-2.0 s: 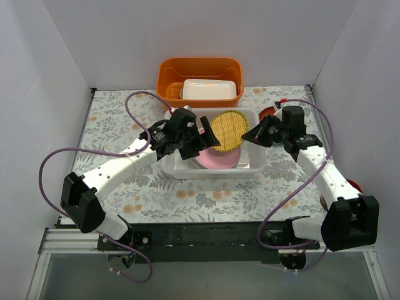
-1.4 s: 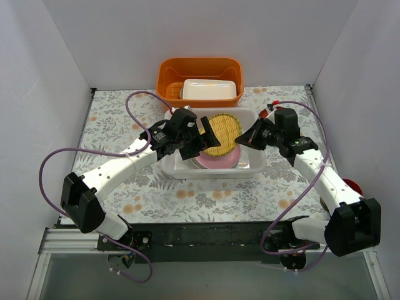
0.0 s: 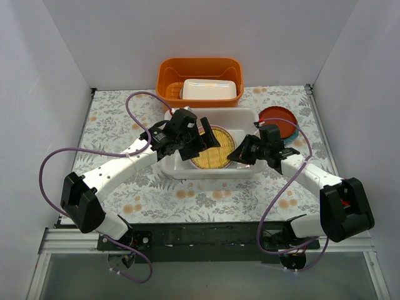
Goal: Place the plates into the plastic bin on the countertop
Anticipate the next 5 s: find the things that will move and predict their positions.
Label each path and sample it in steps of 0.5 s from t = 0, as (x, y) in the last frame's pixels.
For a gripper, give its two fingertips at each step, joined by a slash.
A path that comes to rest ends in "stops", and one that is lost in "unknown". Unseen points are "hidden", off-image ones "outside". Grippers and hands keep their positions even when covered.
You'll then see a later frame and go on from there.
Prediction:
robot's left gripper: (199, 154)/(219, 145) (198, 156)/(219, 146) (199, 156)/(219, 146) (200, 156)/(220, 147) (200, 158)/(220, 149) (193, 159)/(213, 150) (196, 161)/(216, 152) (195, 164)/(215, 156) (193, 166)/(213, 158) (196, 166)/(216, 158) (198, 166)/(218, 158)
robot's right gripper: (229, 157)/(229, 158) (227, 152)/(239, 157) (227, 151)/(240, 157) (240, 135)/(253, 142) (273, 118)/(284, 128) (278, 119)/(288, 131) (279, 128)/(289, 138) (279, 132)/(288, 142) (281, 129)/(288, 139) (281, 128)/(287, 137) (281, 131)/(285, 137)

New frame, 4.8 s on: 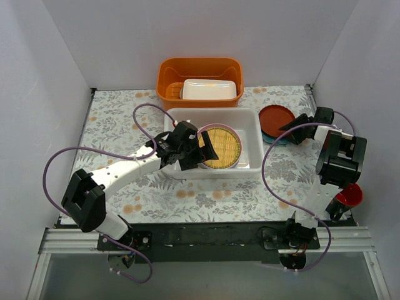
red plate: (277, 121) (275, 121) (275, 121) (278, 118) (284, 105) (286, 96) (278, 102) (252, 113) (229, 125) (221, 131) (219, 137)
robot's left gripper: (198, 166)/(218, 158) (199, 166)/(219, 158) (199, 166)/(218, 158) (199, 166)/(218, 158) (197, 167)/(217, 158) (196, 164)/(215, 155) (190, 162)/(210, 153) stops
robot's right gripper: (281, 129)/(285, 137) (283, 135)/(284, 137) (284, 137)/(284, 137) (288, 135)/(288, 135) (293, 124)/(293, 124) (297, 114)/(297, 114) (292, 119)/(292, 119) (267, 126)/(267, 126) (247, 134)/(247, 134) (240, 139)/(240, 139) (239, 145)/(239, 145)

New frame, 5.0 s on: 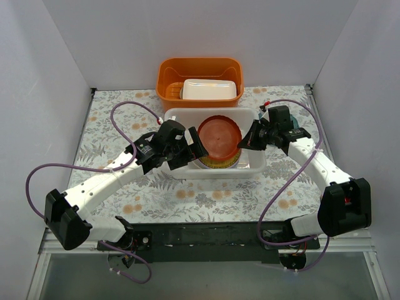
red plate: (219, 137) (219, 138) (219, 144) (219, 148) stops
robot's right gripper: (239, 145)/(239, 145) (238, 146)/(238, 146) (238, 150)/(238, 150) (234, 151)/(243, 154) (234, 143)/(245, 146) (242, 135)/(253, 139) (273, 127)/(282, 134) (286, 135)/(294, 143) (283, 140)/(290, 149) (283, 141)/(289, 151) (281, 144)/(286, 154)

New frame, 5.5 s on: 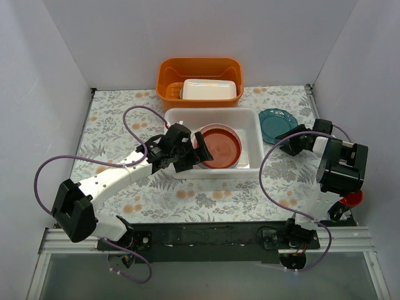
teal scalloped plate: (278, 127) (278, 126) (278, 126) (277, 125) (277, 125) (277, 124) (279, 119) (286, 106) (290, 94) (286, 99) (283, 106)
robot's right gripper: (277, 138)/(281, 147) (275, 139)/(276, 145) (274, 141)/(274, 145) (274, 140)/(273, 143) (274, 139)/(274, 139) (274, 138)/(274, 139) (277, 132)/(277, 132) (283, 119)/(283, 119) (287, 108)/(287, 108) (285, 113)/(284, 114) (280, 125)/(280, 125)

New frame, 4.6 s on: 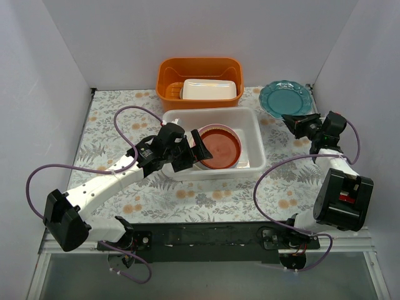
teal scalloped plate: (286, 100) (282, 108) (279, 110) (272, 114) (261, 119) (252, 123) (241, 127) (229, 137) (224, 143) (221, 144) (218, 145)
robot's right gripper: (284, 116)/(284, 116) (280, 127)/(280, 127) (279, 127)/(279, 127) (273, 131)/(273, 132) (265, 136)/(265, 136) (257, 140)/(257, 140) (247, 144)/(247, 144) (236, 154)/(236, 154) (233, 159)/(233, 159) (230, 162)/(230, 162) (225, 161)/(225, 161)

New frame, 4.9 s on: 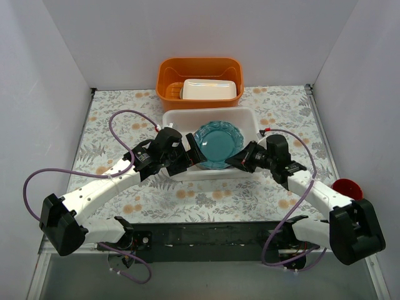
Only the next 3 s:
robot's left gripper: (186, 168)/(206, 159) (186, 169)/(206, 159) (186, 168)/(205, 159) (185, 169)/(205, 160) (184, 169)/(204, 159) (166, 160)/(189, 153) (143, 158)/(167, 150)
robot's right gripper: (226, 161)/(226, 161) (224, 158)/(230, 162) (227, 155)/(240, 160) (235, 138)/(249, 142) (238, 139)/(254, 142) (252, 145)/(273, 148) (270, 151)/(291, 155)

